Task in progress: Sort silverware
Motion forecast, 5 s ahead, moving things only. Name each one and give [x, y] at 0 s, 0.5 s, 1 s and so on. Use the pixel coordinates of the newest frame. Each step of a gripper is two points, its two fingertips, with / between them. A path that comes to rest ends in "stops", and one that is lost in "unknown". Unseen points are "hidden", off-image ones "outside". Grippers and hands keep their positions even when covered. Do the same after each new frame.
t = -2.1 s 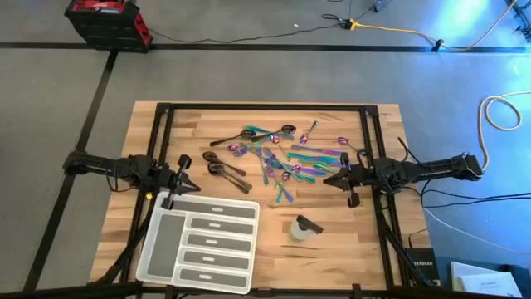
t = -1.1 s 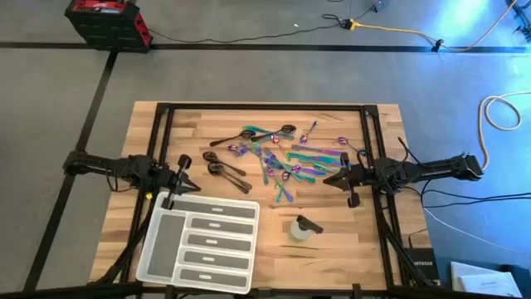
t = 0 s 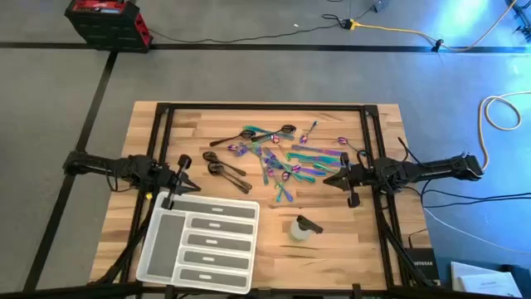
right gripper: [323, 180]/[323, 183] [323, 180]/[323, 183] [323, 180]/[323, 183] [323, 179]/[323, 181] [323, 179]/[323, 181] [324, 176]/[324, 178] [316, 149]/[315, 154] [303, 177]/[297, 195] [307, 200]/[298, 220] [305, 203]/[298, 222] [300, 203]/[299, 229]

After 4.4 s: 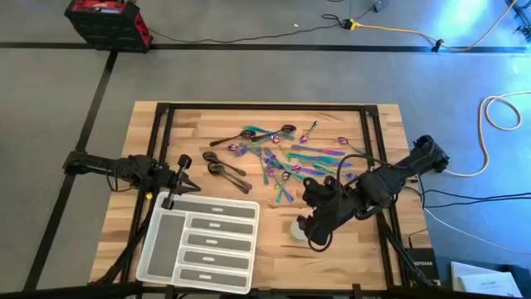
clear spray bottle: [304, 228] [304, 228] [304, 228] [305, 228] [302, 188] [314, 150] [325, 113] [334, 105] stops
right gripper: [306, 203]/[298, 221] [301, 203]/[299, 228] [295, 203]/[300, 234] [304, 218]/[305, 226] [305, 183]/[306, 190] [318, 141]/[321, 147] [331, 99]/[336, 104] [338, 92]/[344, 96] [338, 93]/[347, 97] [335, 95]/[347, 98] [332, 96]/[348, 99]

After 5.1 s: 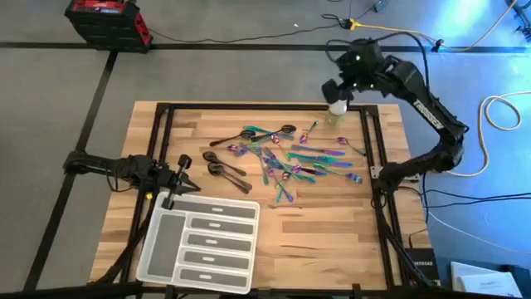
left gripper: [201, 189]/[200, 190] [201, 189]/[200, 190] [201, 189]/[200, 190] [201, 189]/[200, 190] [201, 189]/[200, 190] [201, 189]/[200, 190] [198, 187]/[198, 189] [196, 184]/[195, 186] [198, 186]/[198, 188] [202, 197]/[201, 199] [201, 211]/[199, 213]
right gripper: [332, 96]/[348, 99] [319, 121]/[329, 127] [306, 145]/[309, 155] [294, 152]/[297, 163] [280, 171]/[283, 182] [275, 178]/[278, 189] [264, 191]/[267, 202] [252, 206]/[253, 219] [244, 212]/[247, 225] [244, 216]/[245, 226] [246, 219]/[247, 226]

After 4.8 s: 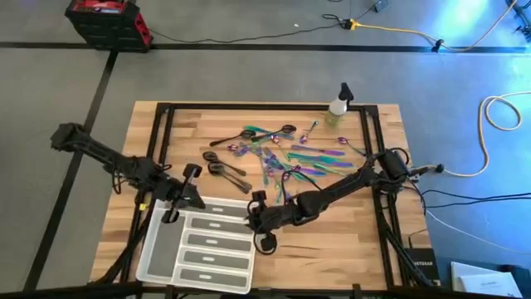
white cutlery tray: [201, 243] [201, 243] [201, 243] [203, 244] [207, 244] [208, 244] [208, 241] [212, 234] [222, 231] stops
left gripper: [205, 207]/[203, 208] [196, 218]/[194, 220] [187, 229]/[184, 231] [185, 239]/[182, 242] [189, 239]/[186, 242] [190, 239]/[187, 242] [190, 237]/[187, 240] [195, 232]/[191, 235] [206, 229]/[203, 231] [214, 231]/[212, 234] [223, 234]/[221, 236]
right gripper: [245, 218]/[246, 226] [249, 220]/[250, 227] [253, 222]/[254, 227] [265, 227]/[266, 232] [268, 234]/[270, 238] [263, 234]/[264, 238] [259, 229]/[260, 232] [263, 223]/[264, 227] [272, 222]/[273, 225] [274, 205]/[276, 210] [276, 188]/[278, 194]

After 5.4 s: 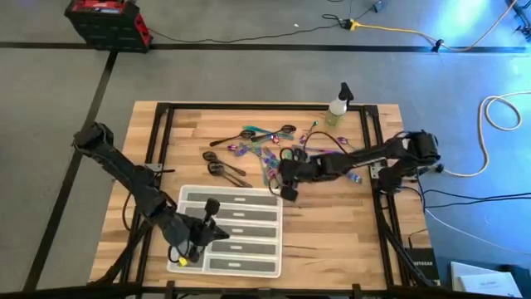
small iridescent spoon: [280, 147] [280, 147] [280, 147] [279, 150] [271, 165] [263, 180] [253, 198] [250, 209] [250, 213] [252, 213] [255, 213]
left gripper: [230, 236]/[229, 238] [231, 230]/[231, 233] [231, 228]/[231, 231] [230, 228]/[229, 231] [223, 229]/[222, 231] [216, 229]/[215, 231] [208, 228]/[207, 230] [206, 225]/[206, 227] stops
right gripper: [277, 174]/[280, 182] [279, 148]/[283, 155] [276, 147]/[283, 150] [276, 152]/[281, 152] [269, 166]/[272, 167] [262, 180]/[263, 182] [252, 197]/[251, 199] [249, 208]/[248, 211] [249, 212]/[249, 215] [251, 211]/[251, 215] [253, 211]/[253, 215]

